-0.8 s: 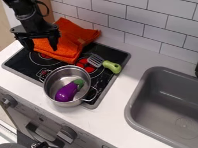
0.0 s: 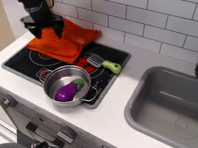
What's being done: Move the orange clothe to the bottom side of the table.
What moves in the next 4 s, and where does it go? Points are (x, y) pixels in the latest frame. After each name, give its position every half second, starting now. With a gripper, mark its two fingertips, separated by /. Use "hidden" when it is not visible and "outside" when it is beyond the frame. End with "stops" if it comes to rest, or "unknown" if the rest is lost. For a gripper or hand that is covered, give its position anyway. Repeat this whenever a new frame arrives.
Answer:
orange cloth: (64, 40) (64, 40) (64, 40) (57, 44) (43, 51) (35, 58) (31, 60) (28, 59) (26, 58)
black robot gripper: (39, 38)/(60, 38) (51, 35)/(61, 36) (56, 40)/(60, 39) (51, 46)/(53, 46) (34, 55)/(37, 54) (24, 62)/(27, 61) (19, 62)/(24, 62) (13, 49)/(25, 47) (8, 32)/(28, 27)

